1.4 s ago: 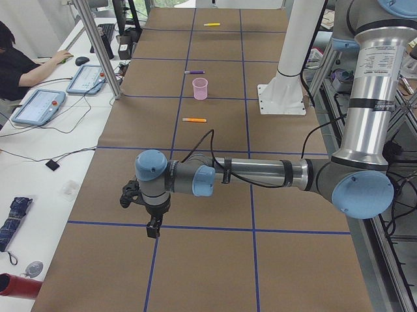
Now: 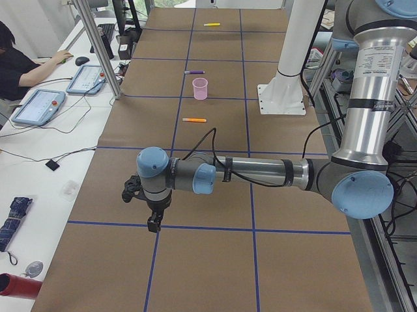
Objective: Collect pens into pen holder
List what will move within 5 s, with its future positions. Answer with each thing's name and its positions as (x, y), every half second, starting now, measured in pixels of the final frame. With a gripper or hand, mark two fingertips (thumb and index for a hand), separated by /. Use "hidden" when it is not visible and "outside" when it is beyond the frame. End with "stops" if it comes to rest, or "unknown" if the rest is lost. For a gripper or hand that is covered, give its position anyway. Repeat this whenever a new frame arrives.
green highlighter pen: hidden hidden hidden (220, 172) (220, 172) (220, 172) (220, 172) (220, 172) (220, 172) (220, 172) (218, 163)
robot's left gripper: (158, 228)/(167, 206) (161, 202)/(168, 182) (179, 183)/(178, 165) (205, 175)/(202, 159) (214, 174)/(209, 159) (214, 174)/(210, 160) (215, 176)/(212, 164) (215, 177)/(212, 167) (215, 178)/(213, 170) (214, 176)/(213, 172) (214, 169)/(214, 166)

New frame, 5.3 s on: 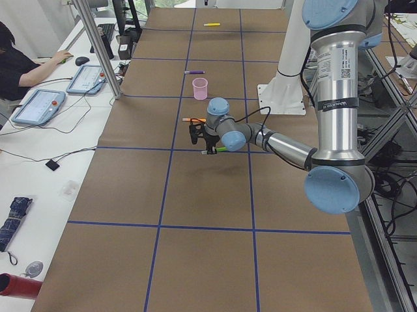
green highlighter pen: (215, 150) (193, 122) (180, 99) (171, 79) (170, 71) (172, 68) (174, 67) stops
person's hand: (66, 58)/(74, 55) (66, 58)/(74, 55) (66, 58)/(74, 55) (66, 58)/(74, 55) (66, 58)/(74, 55) (66, 58)/(74, 55) (66, 58)/(74, 55) (66, 58)/(74, 55) (66, 58)/(74, 55) (66, 58)/(74, 55) (51, 51)/(58, 47)
robot's left gripper: (209, 154)/(209, 151) (184, 124)/(183, 121) (170, 95)/(170, 93) (163, 78)/(163, 75) (162, 68)/(162, 66) (164, 64)/(166, 61) (170, 65)/(171, 63) stops
robot's right gripper: (206, 6)/(207, 2) (204, 10)/(204, 6) (207, 18)/(206, 13) (208, 21)/(207, 16) (209, 23)/(207, 17) (208, 23)/(207, 17) (209, 23)/(207, 18) (209, 25)/(208, 19) (207, 26)/(206, 21) stops

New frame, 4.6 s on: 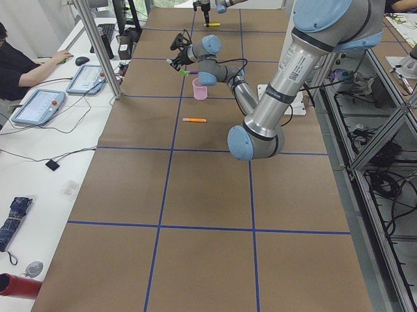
green highlighter pen: (177, 68) (177, 68) (177, 69) (177, 69) (180, 70) (190, 70) (192, 72) (193, 75) (194, 78) (195, 82) (198, 86)
yellow highlighter pen: (212, 25) (212, 25) (212, 25) (211, 24) (206, 22) (202, 20) (199, 19) (198, 18) (196, 18) (192, 16) (185, 12)
person's hand: (66, 58)/(74, 55) (46, 48)/(52, 44) (26, 38)/(31, 33) (11, 30)/(15, 25) outside outside outside outside outside outside outside
robot's left gripper: (171, 65)/(173, 63) (171, 66)/(173, 63) (171, 66)/(173, 64) (171, 67)/(172, 65) (174, 68)/(176, 66) (184, 68)/(185, 65) (187, 70)/(188, 68) (189, 74)/(190, 72) (190, 77)/(191, 75) (190, 77)/(193, 72) (191, 76)/(197, 65)
robot's right gripper: (208, 27)/(207, 23) (208, 27)/(207, 24) (208, 27)/(207, 24) (208, 26)/(207, 25) (202, 24)/(202, 23) (197, 21)/(197, 20) (193, 20)/(193, 19) (192, 19)/(192, 18) (192, 19)/(191, 18) (189, 17)/(189, 16) (181, 11)/(181, 11)

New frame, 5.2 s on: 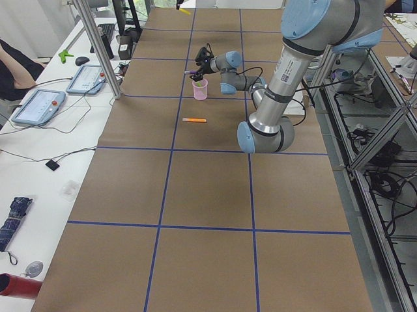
yellow highlighter pen: (183, 10) (179, 17) (174, 23) (173, 28) (175, 30) (177, 33) (179, 36) stops
robot's left gripper: (191, 77)/(197, 65) (189, 85)/(194, 73) (181, 97)/(186, 85) (180, 106)/(184, 93) (186, 115)/(188, 103) (185, 121)/(187, 109) (186, 122)/(188, 113) (187, 122)/(189, 116) stops
robot's right gripper: (178, 10)/(177, 9) (170, 8)/(169, 7) (167, 21)/(166, 20) (169, 24)/(168, 23) (171, 27)/(170, 26) (174, 31)/(173, 30) (175, 33)/(174, 33) stops

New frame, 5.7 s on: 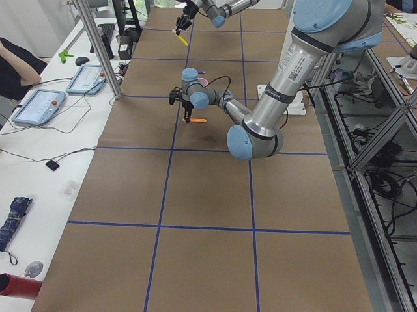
orange highlighter pen: (194, 120) (192, 112) (190, 103) (183, 96) (180, 94) (178, 94) (178, 94) (177, 95) (176, 94) (173, 91) (169, 88)
robot's left gripper: (188, 122)/(189, 119) (189, 118)/(189, 116) (183, 104)/(184, 102) (175, 95)/(176, 92) (171, 94)/(172, 91) (170, 94)/(170, 92) (169, 94)/(170, 92) (170, 95)/(170, 92) (170, 95)/(170, 92) (169, 93)/(170, 90) (163, 86)/(164, 83)
robot's right gripper: (176, 35)/(175, 34) (177, 34)/(175, 34) (177, 34)/(176, 33) (178, 39)/(176, 38) (184, 56)/(183, 56) (187, 67)/(186, 67) (190, 72)/(188, 72) (191, 74)/(189, 73) (192, 75)/(189, 74) (196, 75)/(189, 71) (192, 71)/(187, 65)

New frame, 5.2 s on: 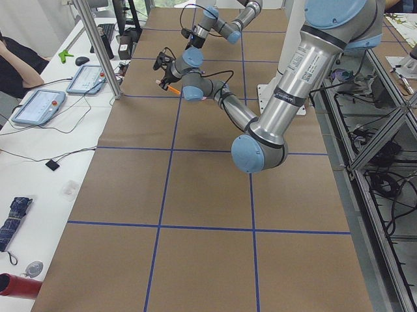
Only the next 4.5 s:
orange highlighter pen: (168, 87) (178, 81) (187, 76) (190, 77) (192, 78) (194, 80) (197, 83) (199, 87) stops
robot's left gripper: (161, 86)/(162, 83) (171, 82)/(172, 80) (184, 72)/(185, 70) (190, 72)/(191, 70) (189, 72)/(190, 70) (189, 77)/(190, 74) (193, 78)/(194, 76) (193, 79)/(197, 71) (192, 74)/(197, 61) (185, 74)/(190, 61)
robot's right gripper: (189, 67)/(185, 61) (189, 62)/(188, 54) (187, 61)/(189, 54) (185, 64)/(188, 57) (186, 66)/(188, 59) (187, 68)/(189, 60) (186, 68)/(189, 61) (187, 69)/(189, 62) (189, 71)/(191, 64) (191, 73)/(192, 66)

